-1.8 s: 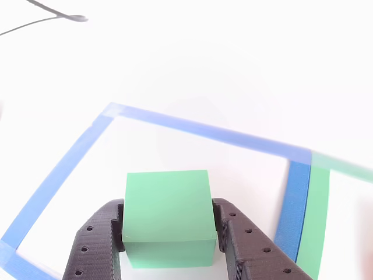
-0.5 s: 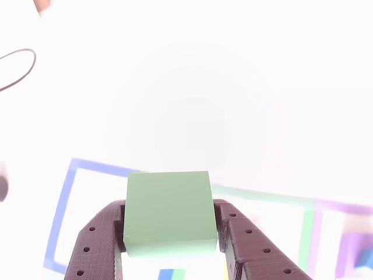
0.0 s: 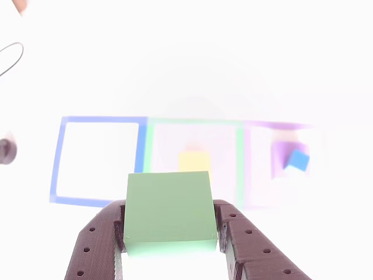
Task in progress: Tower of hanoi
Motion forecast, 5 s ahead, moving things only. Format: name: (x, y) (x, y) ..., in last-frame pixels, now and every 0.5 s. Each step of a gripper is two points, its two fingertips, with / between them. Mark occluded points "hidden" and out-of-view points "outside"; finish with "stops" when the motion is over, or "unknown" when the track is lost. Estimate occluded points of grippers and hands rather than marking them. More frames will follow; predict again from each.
green block: (170, 219) (170, 219) (170, 219) (170, 219) (170, 219) (170, 219) (170, 219) (169, 223) (168, 230) (155, 211) (139, 183)
small blue cube: (297, 163) (272, 144) (300, 191) (331, 197) (359, 204) (367, 189) (371, 195) (372, 201) (372, 207) (329, 187) (274, 158)
large purple block: (290, 160) (264, 143) (288, 190) (314, 201) (337, 213) (347, 202) (357, 206) (361, 210) (363, 213) (318, 190) (265, 155)
robot gripper: (124, 202)/(216, 201) (124, 201)/(216, 200) (124, 201)/(216, 200) (124, 201)/(216, 200) (124, 201)/(216, 200) (124, 201)/(216, 200) (124, 201)/(216, 200) (105, 201)/(214, 200) (82, 203)/(213, 200) (124, 204)/(213, 200) (184, 204)/(213, 200)

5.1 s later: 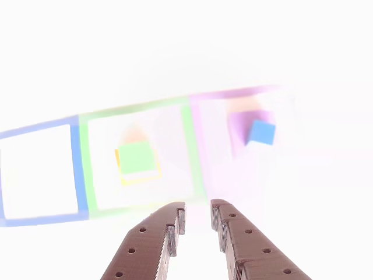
green block: (137, 160) (100, 148) (57, 187) hidden hidden hidden hidden hidden hidden (36, 256) (111, 158)
small blue cube: (261, 135) (205, 108) (174, 127) (142, 179) (121, 208) (147, 220) (154, 213) (177, 211) (183, 211) stops
large purple block: (252, 133) (197, 106) (165, 121) (140, 179) (123, 213) (147, 227) (152, 223) (159, 221) (177, 232) (197, 218) (220, 117)
robot gripper: (184, 204)/(213, 201) (183, 204)/(213, 201) (113, 201)/(213, 201) (78, 204)/(213, 200) (64, 205)/(213, 200) (64, 205)/(213, 200) (92, 202)/(212, 200) (139, 201)/(215, 200) (149, 201)/(216, 200) stops

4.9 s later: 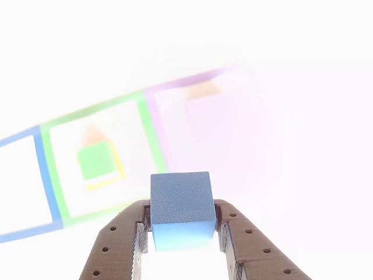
green block: (98, 163) (163, 140) (176, 152) (176, 190) (175, 233) (175, 239) (176, 236) (178, 235) (176, 229) (172, 195) (169, 161)
small blue cube: (183, 211) (183, 211) (183, 211) (183, 211) (183, 211) (183, 211) (183, 211) (182, 212) (179, 203) (175, 177) (171, 151)
large purple block: (209, 115) (265, 124) (292, 140) (317, 174) (342, 212) (351, 218) (356, 216) (361, 215) (351, 208) (322, 178) (294, 147)
robot gripper: (149, 201)/(216, 201) (149, 201)/(216, 201) (149, 201)/(216, 200) (149, 201)/(216, 200) (149, 201)/(216, 200) (149, 201)/(216, 200) (149, 201)/(216, 200) (143, 200)/(215, 200) (143, 201)/(213, 200) (161, 202)/(213, 200) (180, 203)/(213, 201)

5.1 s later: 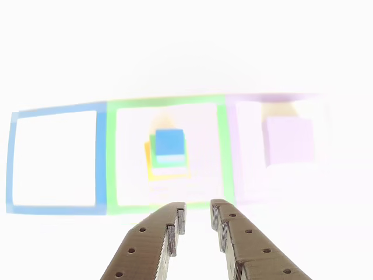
green block: (168, 154) (127, 138) (57, 160) (12, 204) hidden hidden hidden hidden hidden hidden hidden
small blue cube: (170, 146) (126, 131) (50, 155) (7, 202) hidden hidden hidden hidden hidden hidden hidden
large purple block: (288, 141) (227, 105) (155, 98) (124, 129) (107, 162) (97, 175) (95, 189) (97, 196) (103, 197) (119, 208) (122, 210)
robot gripper: (184, 204)/(213, 201) (183, 204)/(213, 201) (100, 204)/(213, 201) (28, 215)/(213, 201) (3, 245)/(213, 200) (0, 252)/(213, 200) (0, 251)/(213, 199) (0, 246)/(213, 200) (0, 239)/(213, 200) (2, 224)/(213, 200) (37, 211)/(213, 200)

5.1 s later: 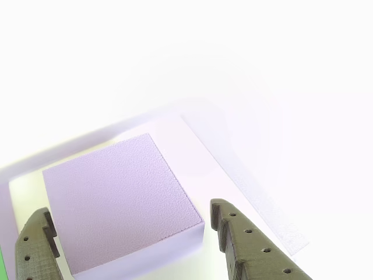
green block: hidden hidden hidden hidden hidden hidden hidden (266, 198) (318, 239) (367, 265) hidden
small blue cube: hidden hidden hidden hidden hidden hidden hidden (276, 194) (314, 225) hidden hidden
large purple block: (122, 210) (145, 195) (145, 193) stops
robot gripper: (45, 208)/(213, 200) (75, 204)/(216, 200) stops

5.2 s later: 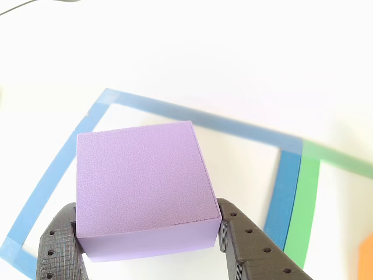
green block: hidden hidden hidden hidden hidden (307, 267) (208, 151) (152, 134) (119, 160) (103, 218) (110, 239)
small blue cube: hidden hidden hidden hidden hidden (323, 261) (212, 145) (152, 127) (116, 152) (97, 205) (103, 220)
large purple block: (146, 191) (146, 191) (146, 191) (155, 220) (160, 244) (144, 228) (97, 140) (53, 145) (19, 178) (2, 227) (1, 249)
robot gripper: (76, 204)/(219, 199) (76, 204)/(219, 199) (76, 204)/(219, 199) (56, 207)/(215, 200) (51, 209)/(212, 200) (141, 201)/(213, 200) (184, 204)/(213, 201) (174, 203)/(213, 201) (124, 201)/(213, 201) (67, 205)/(213, 200) (48, 208)/(213, 200)

